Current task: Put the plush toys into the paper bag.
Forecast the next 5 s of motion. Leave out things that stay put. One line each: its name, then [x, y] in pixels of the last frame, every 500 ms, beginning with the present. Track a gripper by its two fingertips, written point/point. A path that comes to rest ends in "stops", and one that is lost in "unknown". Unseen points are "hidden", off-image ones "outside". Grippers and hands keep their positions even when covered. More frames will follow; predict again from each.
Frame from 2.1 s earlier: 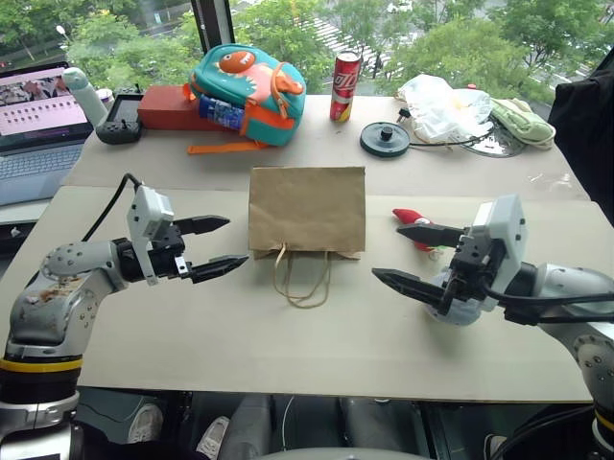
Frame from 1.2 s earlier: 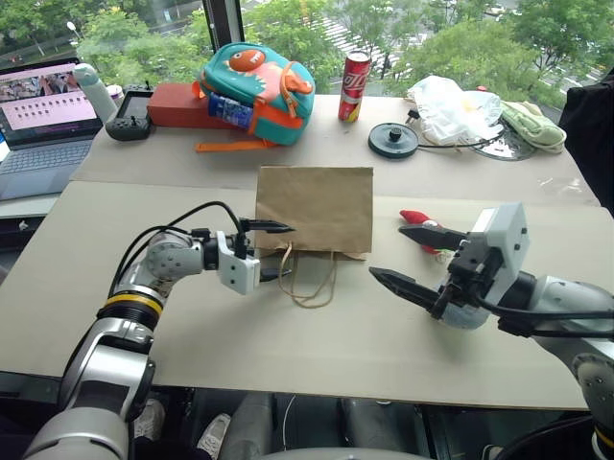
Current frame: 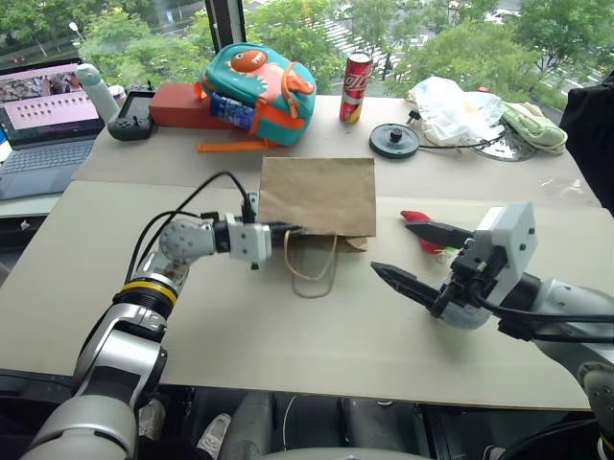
red chili plush toy: [420, 230] [420, 230] [420, 230] [420, 230] [420, 230] [420, 230] [420, 230] [422, 228] [407, 220] [366, 209] [325, 198]
left gripper: [303, 228]/[301, 232] [302, 196]/[300, 200] [308, 185]/[307, 189] [319, 161]/[317, 166] [316, 157]/[314, 162] [315, 163]/[313, 168] [313, 170]/[311, 175] [312, 168]/[310, 172] [314, 167]/[312, 171] stops
right gripper: [405, 225]/[370, 263] [376, 225]/[354, 250] [329, 222]/[325, 226] [322, 218]/[319, 221] [323, 238]/[319, 243] [354, 208]/[350, 212] [431, 190]/[426, 197] [433, 208]/[419, 225] [418, 209]/[405, 227] [378, 199]/[366, 218] [338, 190]/[327, 208]

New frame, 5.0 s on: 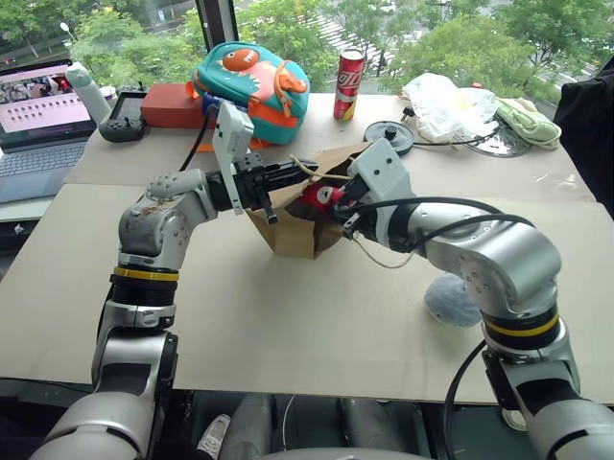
brown paper bag: [320, 199] [319, 200] [323, 199] [319, 201] [319, 201] [318, 201] [315, 200] [303, 200] stops
round gray plush toy: [453, 297] [453, 297] [453, 297] [454, 295] [453, 277] [404, 221] [341, 207] [321, 207] [310, 219] stops
right gripper: [338, 190]/[327, 208] [363, 188]/[339, 216] [463, 243]/[424, 267] [457, 273]/[431, 298] [457, 261]/[441, 277] [412, 207]/[397, 224] [346, 187]/[330, 209] [345, 176]/[323, 202] [367, 189]/[345, 211] [363, 207]/[347, 222] [358, 226]/[350, 232]

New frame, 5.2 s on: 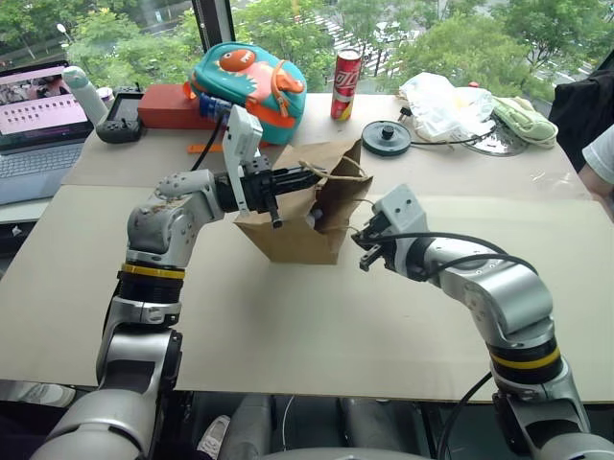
brown paper bag: [306, 204] [316, 219] [320, 228] [323, 227] [324, 225] [324, 225] [326, 224] [317, 220] [321, 220] [325, 220] [327, 222]
round gray plush toy: [311, 219] hidden hidden [319, 246] [319, 246] [319, 246] hidden hidden hidden hidden hidden
left gripper: [323, 172]/[321, 177] [319, 172]/[320, 177] [307, 180]/[315, 190] [282, 172]/[292, 184] [265, 186]/[275, 199] [262, 217]/[273, 233] [272, 229]/[283, 251] [283, 229]/[292, 255] [287, 230]/[296, 250] [292, 231]/[300, 244] [294, 234]/[297, 239]
right gripper: [356, 233]/[351, 237] [334, 216]/[329, 220] [338, 205]/[320, 221] [358, 188]/[331, 221] [354, 223]/[337, 246] [337, 272]/[334, 276] [316, 237]/[312, 241] [307, 237]/[303, 241] [302, 234]/[298, 237] [297, 231]/[294, 234] [297, 233]/[293, 237]

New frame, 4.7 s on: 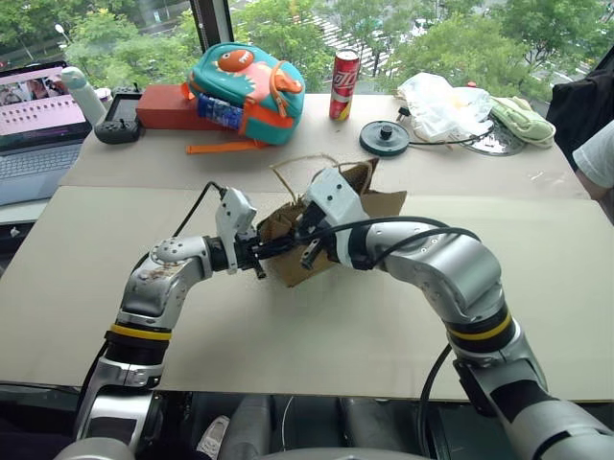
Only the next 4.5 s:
brown paper bag: [327, 223] [327, 220] [319, 208] [321, 267] [319, 268] [301, 257] [297, 270] [313, 259] stops
left gripper: [294, 237]/[297, 241] [294, 232]/[296, 237] [281, 218]/[283, 222] [282, 257]/[282, 264] [279, 259]/[279, 267] [262, 224]/[265, 248] [261, 257]/[261, 267] [276, 250]/[277, 264] [271, 219]/[280, 268] [276, 222]/[278, 277]
right gripper: [296, 231]/[293, 235] [297, 235]/[294, 239] [414, 232]/[413, 236] [410, 244]/[407, 247] [412, 246]/[410, 248] [419, 250]/[417, 254] [422, 235]/[420, 239] stops

